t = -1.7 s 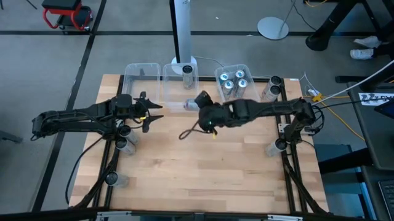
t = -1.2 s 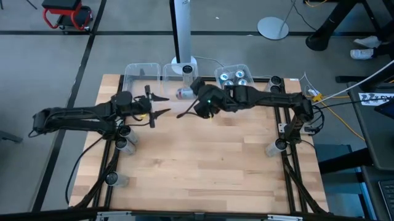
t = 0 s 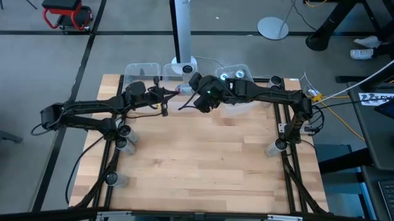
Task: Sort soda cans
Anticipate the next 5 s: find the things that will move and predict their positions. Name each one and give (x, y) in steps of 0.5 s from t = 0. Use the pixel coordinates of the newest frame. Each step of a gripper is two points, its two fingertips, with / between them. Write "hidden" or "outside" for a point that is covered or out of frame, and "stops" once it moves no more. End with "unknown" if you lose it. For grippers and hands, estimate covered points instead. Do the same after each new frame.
silver soda can: (187, 90) (187, 88) (188, 86) (188, 85) (185, 84) (182, 83) (180, 85) stops
robot's left gripper: (179, 92)/(179, 92) (178, 92)/(178, 92) (173, 106)/(173, 106) stops
robot's right gripper: (195, 96)/(189, 89) (197, 92)/(190, 85) (199, 81)/(193, 74) (196, 87)/(190, 80) (195, 87)/(189, 80) (185, 84)/(180, 76) (186, 87)/(180, 80) (186, 87)/(180, 80) (189, 93)/(182, 86) (188, 92)/(181, 85) (187, 91)/(179, 81)

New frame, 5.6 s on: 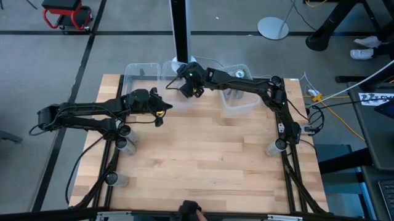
robot's left gripper: (173, 107)/(173, 107) (172, 107)/(172, 107) (173, 106)/(174, 108) (175, 97)/(177, 106) (172, 94)/(174, 104) (151, 106)/(155, 114) (146, 123)/(149, 131) (151, 150)/(153, 160) (132, 166)/(136, 176) (126, 164)/(133, 173) (119, 166)/(128, 176)
robot's right gripper: (185, 86)/(178, 76) (185, 85)/(176, 76) (202, 107)/(190, 100) (216, 116)/(210, 107) (219, 114)/(216, 107) (213, 123)/(212, 116) (211, 125)/(209, 119) (211, 126)/(209, 119) (211, 126)/(209, 119) (212, 129)/(209, 123) (214, 135)/(210, 128)

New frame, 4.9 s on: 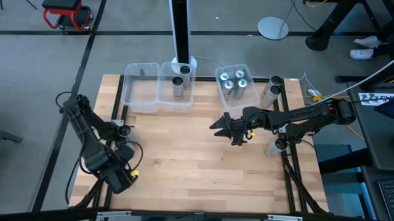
robot's left gripper: (117, 166)/(127, 175) (120, 166)/(130, 176) (112, 175)/(121, 185) (108, 174)/(118, 183) (109, 174)/(119, 183) (106, 171)/(116, 179) (107, 172)/(117, 181) stops
robot's right gripper: (214, 135)/(210, 128) (214, 135)/(210, 128) (215, 136)/(210, 129) (215, 136)/(210, 129) (215, 135)/(210, 129) (215, 136)/(210, 129) (215, 136)/(210, 129) (215, 136)/(210, 129) (215, 137)/(210, 130) (215, 142)/(210, 136) (215, 142)/(210, 136)

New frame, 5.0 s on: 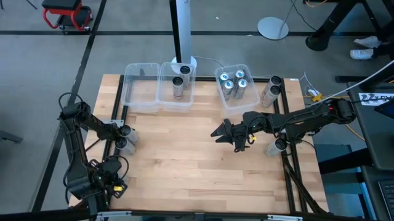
robot's left gripper: (110, 173)/(120, 181) (110, 172)/(120, 181) (109, 172)/(120, 180) (110, 175)/(123, 186) (114, 176)/(126, 188) (115, 177)/(126, 188) (119, 181)/(126, 189) (134, 162)/(141, 171) (161, 126)/(167, 135) (162, 81)/(170, 89) (159, 59)/(167, 65)

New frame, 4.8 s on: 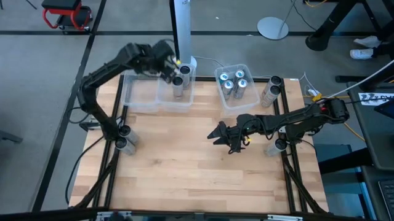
robot's left gripper: (158, 64)/(166, 71) (163, 63)/(171, 69) (166, 70)/(172, 76) (168, 73)/(174, 79) (166, 73)/(172, 80) (165, 64)/(172, 72) (164, 62)/(171, 70) (173, 66)/(178, 76) (187, 82)/(189, 95) (188, 84)/(189, 95) (178, 89)/(180, 100)
robot's right gripper: (213, 144)/(207, 138) (212, 142)/(207, 137) (212, 140)/(207, 136) (212, 141)/(207, 136) (212, 141)/(207, 136) (212, 141)/(207, 136) (212, 141)/(207, 136) (212, 140)/(207, 135) (213, 128)/(208, 121) (237, 77)/(233, 65) (251, 69)/(249, 55)

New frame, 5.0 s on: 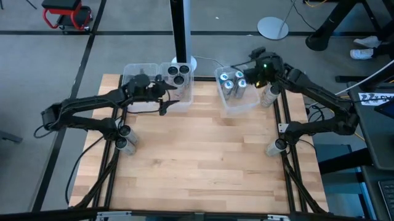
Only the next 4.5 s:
robot's left gripper: (178, 89)/(180, 100) (176, 91)/(178, 102) (175, 93)/(177, 104) (175, 93)/(177, 104) (175, 93)/(177, 104) (175, 93)/(177, 105) (176, 93)/(177, 105) (177, 97)/(177, 109) stops
robot's right gripper: (251, 69)/(249, 55) (266, 65)/(268, 50) (270, 74)/(273, 62) (273, 80)/(275, 69) (272, 84)/(274, 73) (272, 84)/(274, 73) (274, 88)/(275, 77) (275, 87)/(276, 79) (275, 80)/(275, 72) (271, 57)/(272, 47)

